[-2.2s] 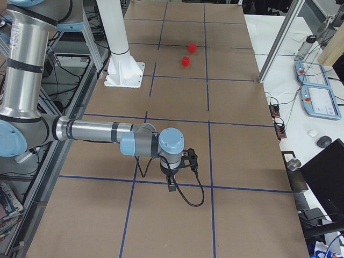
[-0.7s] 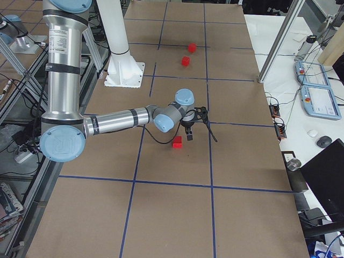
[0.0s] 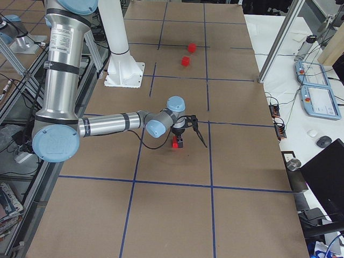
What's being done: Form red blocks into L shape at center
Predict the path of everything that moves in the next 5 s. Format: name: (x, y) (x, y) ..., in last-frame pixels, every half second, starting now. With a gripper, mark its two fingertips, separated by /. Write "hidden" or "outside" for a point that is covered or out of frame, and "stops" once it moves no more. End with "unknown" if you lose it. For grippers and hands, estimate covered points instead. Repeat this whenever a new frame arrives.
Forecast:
red block: (177, 142) (177, 142) (179, 137) (184, 118) (185, 100) (183, 82) (181, 75) stops
robot's right gripper: (178, 134)/(180, 147) (176, 135)/(178, 148) (175, 139)/(177, 146) (179, 122)/(181, 129) (184, 88)/(185, 94) (181, 75)/(182, 79) (179, 72)/(179, 77) (180, 73)/(180, 77) (180, 73)/(179, 79) (182, 67)/(182, 75) (195, 67)/(195, 76)

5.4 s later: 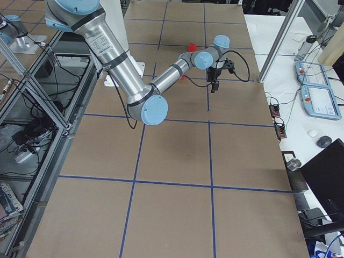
red block: hidden hidden hidden (185, 61) (185, 61) (185, 61) (186, 61) (186, 61) (188, 62) (193, 63) (192, 67)
robot's left gripper: outside outside/(197, 3) (201, 15)/(197, 17) (198, 35)/(194, 39) (194, 49)/(191, 55) (190, 54)/(187, 59) (189, 56)/(185, 62) (188, 60)/(185, 66) (190, 60)/(189, 64) (195, 62)/(195, 66) (196, 70)/(195, 75)
robot's right gripper: (209, 83)/(213, 93) (207, 115)/(215, 127) (176, 139)/(182, 153) (165, 151)/(169, 169) (164, 154)/(168, 171) stops

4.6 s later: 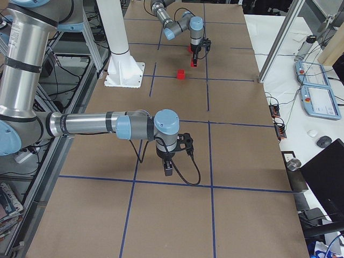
red block: (193, 63) (191, 68) (189, 72) (188, 74) stops
robot's left gripper: (196, 63)/(196, 68) (195, 71)/(195, 76) (191, 73)/(191, 78) (190, 74)/(189, 79) (188, 75)/(188, 80) (188, 75)/(188, 80) (188, 74)/(188, 80) (189, 71)/(189, 79) (196, 62)/(196, 68) (199, 50)/(198, 56) (200, 44)/(197, 49)

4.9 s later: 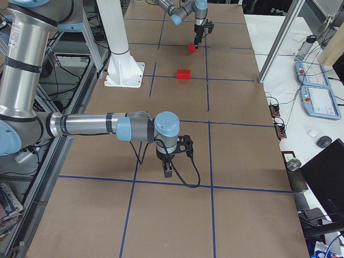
red block: (192, 48) (192, 48) (192, 48) (192, 48) (192, 48) (192, 48) (193, 47) (193, 48) (192, 48) (190, 55) (189, 63)
robot's left gripper: (200, 44)/(197, 50) (199, 42)/(195, 48) (198, 42)/(194, 48) (197, 43)/(193, 49) (194, 45)/(191, 51) (193, 47)/(190, 52) (194, 48)/(192, 52) (193, 45)/(195, 49) (191, 48)/(196, 50) (189, 58)/(196, 59) (186, 64)/(193, 65)

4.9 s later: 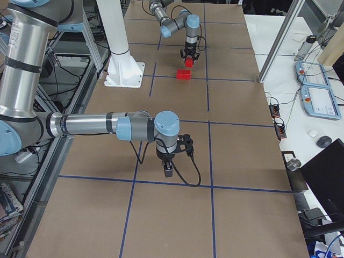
red block: (189, 62) (188, 64) (187, 66) (187, 67) (187, 68) stops
robot's left gripper: (186, 64)/(193, 65) (184, 65)/(191, 67) (184, 68)/(191, 69) (184, 68)/(191, 69) (184, 69)/(191, 70) (184, 70)/(191, 71) (185, 71)/(191, 72) (183, 70)/(192, 72) (182, 66)/(193, 69) (182, 56)/(193, 60) (186, 43)/(192, 49)

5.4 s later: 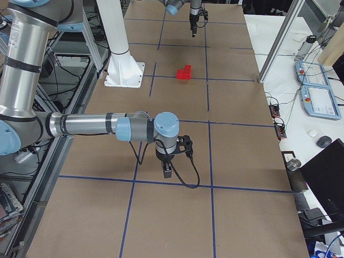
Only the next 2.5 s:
robot's left gripper: (192, 32)/(194, 38) (198, 13)/(196, 19) (196, 0)/(192, 4) outside/(189, 2) stops

